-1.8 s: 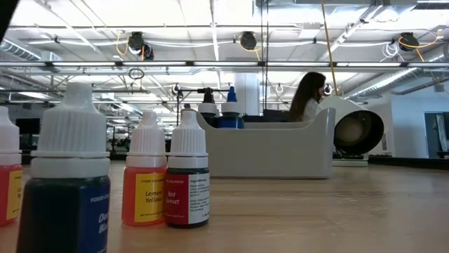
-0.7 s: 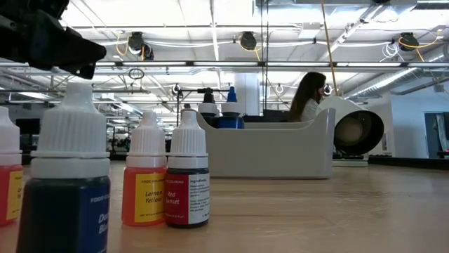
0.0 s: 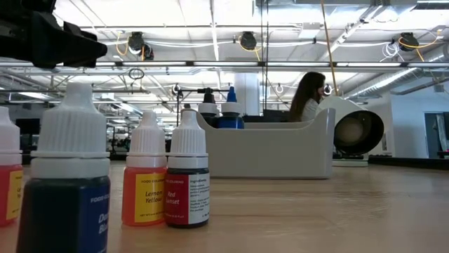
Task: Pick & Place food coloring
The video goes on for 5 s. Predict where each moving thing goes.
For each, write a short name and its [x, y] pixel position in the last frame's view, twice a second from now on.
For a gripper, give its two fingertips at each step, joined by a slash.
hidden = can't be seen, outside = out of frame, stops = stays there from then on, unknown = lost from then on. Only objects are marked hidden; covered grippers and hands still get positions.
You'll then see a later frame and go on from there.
robot's left gripper: [106, 47]/[102, 46] [109, 45]/[106, 44] [110, 40]/[107, 39] [110, 40]/[107, 39] [110, 39]/[107, 39] [110, 39]/[107, 38] [109, 39]/[106, 38] [109, 39]/[106, 38] [108, 38]/[105, 37] [107, 34]/[104, 34] [109, 3]/[106, 1]
robot's right gripper: outside outside outside outside outside outside outside outside outside outside [138, 18]/[151, 27]

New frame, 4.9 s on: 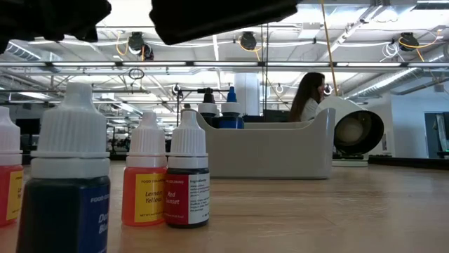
robot's left gripper: [109, 3]/[106, 1] [109, 1]/outside [108, 27]/[105, 26] [108, 27]/[105, 26] [108, 28]/[105, 27] [107, 35]/[104, 34] stops
robot's right gripper: [134, 32]/[149, 40] outside [206, 20]/[209, 47] [179, 47]/[187, 66] outside [108, 1]/[134, 40] [117, 28]/[142, 58] [144, 102]/[166, 117] [141, 111]/[167, 126] [140, 159]/[167, 162] [150, 166]/[159, 167]

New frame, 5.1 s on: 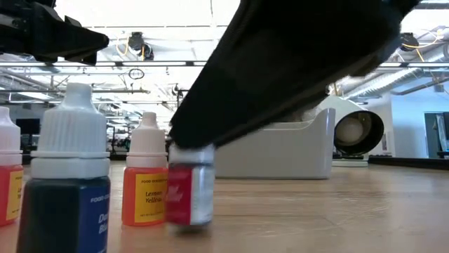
Red Sunset food coloring bottle: [191, 172] [231, 144] [271, 115] [277, 134] hidden hidden hidden hidden hidden hidden hidden
white plastic caddy: [257, 145] [257, 145] [257, 145] [257, 145] [262, 145] [265, 145] [267, 145] stops
blue-tipped bottle: hidden hidden [231, 131] [231, 131] [235, 131] [238, 131] stops
black-tipped bottle: hidden hidden [207, 132] [207, 132] [211, 132] [214, 132] stops
robot's left gripper: [108, 38]/[104, 37] [108, 38]/[104, 37] [108, 40]/[104, 39] [108, 40]/[104, 39] [109, 45]/[106, 44] stops
robot's right gripper: [155, 152]/[163, 155] [262, 12]/[264, 15] [267, 112]/[269, 112] [271, 123]/[273, 123] [273, 142]/[275, 142] [268, 140]/[270, 141] [268, 148]/[272, 147] [261, 125]/[268, 126] outside outside outside

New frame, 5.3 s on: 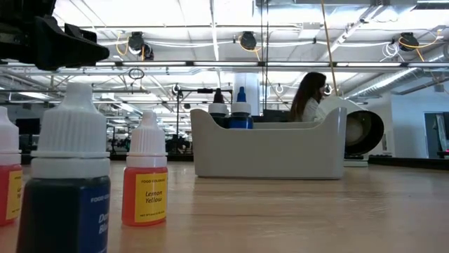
robot's left gripper: [108, 51]/[105, 50] [110, 43]/[106, 43] [109, 43]/[106, 43] [109, 43]/[106, 43] [110, 38]/[106, 37] [111, 20]/[108, 19] [121, 36]/[120, 35] [123, 44]/[121, 44] [113, 32]/[110, 30] [131, 19]/[127, 18] outside
robot's right gripper: outside outside outside outside outside [391, 1]/[391, 1] outside outside outside outside outside

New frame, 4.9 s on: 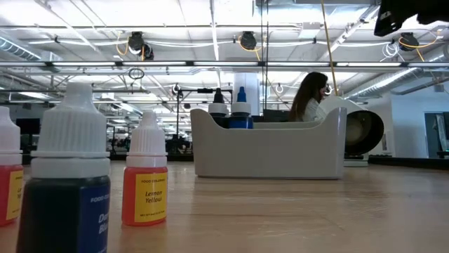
robot's left gripper: outside outside [102, 28]/[71, 8] [122, 90]/[88, 67] [106, 141]/[77, 140] [104, 150]/[71, 146] [97, 172]/[56, 177] [105, 170]/[69, 174] [109, 169]/[77, 174] [98, 171]/[85, 172] [81, 158]/[65, 159]

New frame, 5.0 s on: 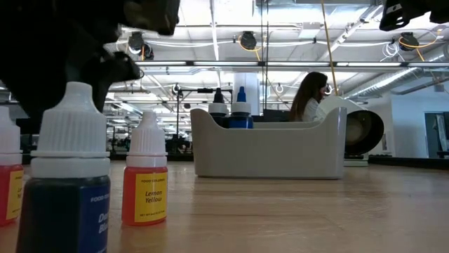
purple food coloring bottle: hidden [151, 40] hidden hidden hidden [280, 2] [291, 80] hidden hidden hidden hidden
white plastic caddy: [269, 145] [269, 145] [269, 145] [269, 145] [269, 145] [269, 145] [269, 145] [269, 145] [276, 145] [278, 144] [278, 141]
blue-tipped bottle: [241, 131] [241, 131] [241, 131] [241, 131] [241, 131] [241, 131] [241, 131] [241, 131] [248, 131] [258, 131] [260, 129]
black-tipped bottle: [217, 132] [217, 132] [217, 132] [217, 132] [217, 132] [217, 132] [217, 132] [217, 132] [224, 132] [232, 130] [233, 129]
robot's left gripper: [81, 158]/[65, 159] [156, 47]/[150, 40] outside outside outside outside [308, 77]/[312, 72] [302, 122]/[307, 121] [300, 143]/[304, 143] [299, 154]/[303, 154] [297, 156]/[300, 157]

